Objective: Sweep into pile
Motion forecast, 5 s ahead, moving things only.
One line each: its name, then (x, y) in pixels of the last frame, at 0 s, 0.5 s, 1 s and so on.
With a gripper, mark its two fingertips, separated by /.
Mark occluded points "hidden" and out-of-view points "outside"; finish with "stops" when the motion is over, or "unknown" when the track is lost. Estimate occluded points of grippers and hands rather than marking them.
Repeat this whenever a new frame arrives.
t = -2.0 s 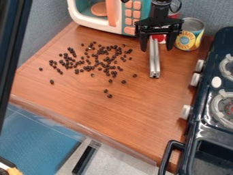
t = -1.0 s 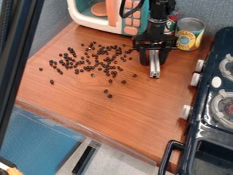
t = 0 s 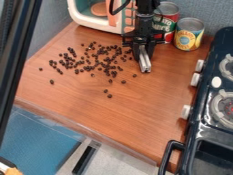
silver aluminum bar: (142, 54) (134, 53) (119, 52) (107, 53) (90, 54) (83, 56) (90, 55) (115, 57) (136, 83) (137, 88) (127, 81)
black beans: (94, 62) (93, 62) (92, 62) (87, 62) (79, 63) (75, 64) (73, 65) stops
black robot gripper: (137, 61)/(150, 60) (128, 60)/(141, 59) (114, 59)/(127, 56) (102, 60)/(114, 57) (86, 61)/(98, 57) (80, 65)/(92, 59) (86, 65)/(99, 59) (109, 66)/(124, 63) (128, 88)/(143, 89) (129, 92)/(143, 96) (119, 85)/(133, 89)

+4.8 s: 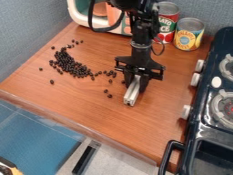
silver aluminum bar: (136, 84) (113, 76) (91, 65) (88, 57) (103, 57) (115, 67) (117, 74) (104, 68) (88, 60) (86, 58) (84, 58)
black beans: (73, 65) (73, 65) (72, 65) (72, 65) (72, 65) (72, 65) (72, 65) (71, 64) (68, 64) stops
black robot gripper: (128, 88)/(142, 92) (106, 80)/(119, 83) (84, 68)/(98, 71) (81, 62)/(95, 63) (96, 62)/(109, 64) (108, 71)/(121, 74) (109, 77)/(122, 81) (97, 71)/(109, 74) (81, 64)/(94, 65) (79, 63)/(92, 64) (78, 63)/(91, 64)

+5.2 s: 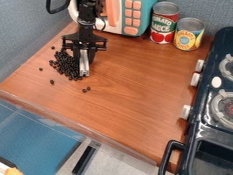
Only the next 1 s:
silver aluminum bar: (83, 58) (102, 57) (130, 68)
black robot gripper: (77, 63)/(90, 64) (96, 63)/(110, 63) (123, 73)/(137, 74)

